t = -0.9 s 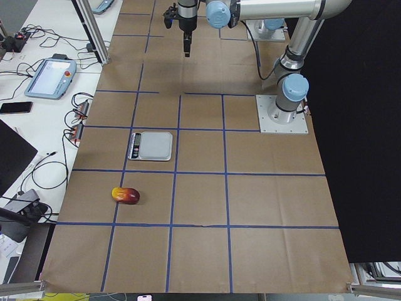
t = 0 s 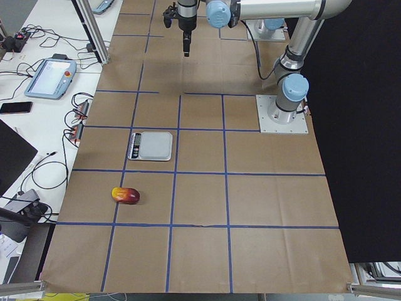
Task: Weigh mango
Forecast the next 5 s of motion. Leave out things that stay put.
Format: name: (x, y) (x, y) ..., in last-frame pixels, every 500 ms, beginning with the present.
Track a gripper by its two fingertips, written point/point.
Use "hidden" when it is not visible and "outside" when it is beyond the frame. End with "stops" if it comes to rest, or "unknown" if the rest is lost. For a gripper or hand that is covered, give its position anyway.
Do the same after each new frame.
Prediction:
red and yellow mango: (126, 196) (126, 196) (126, 196) (126, 196) (126, 196) (126, 196) (126, 196) (125, 193) (130, 168) (138, 148) (145, 137)
black robot gripper: (187, 56)/(187, 50) (177, 74)/(178, 67) (149, 129)/(151, 120) (123, 181)/(125, 169) (117, 196)/(120, 183) (114, 207)/(117, 193) (116, 207)/(119, 194) (115, 203)/(117, 191) (120, 179)/(122, 167) (129, 158)/(131, 147) (138, 147)/(139, 136)

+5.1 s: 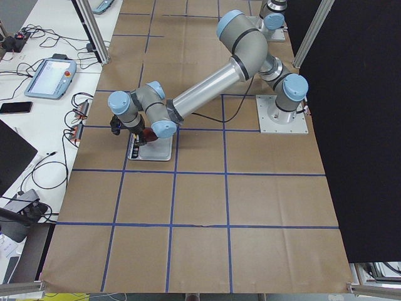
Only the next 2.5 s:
black robot gripper: (140, 145)/(140, 134) (145, 130)/(145, 120) (149, 115)/(149, 106) (159, 89)/(159, 82) (175, 65)/(175, 58) (187, 60)/(187, 54)

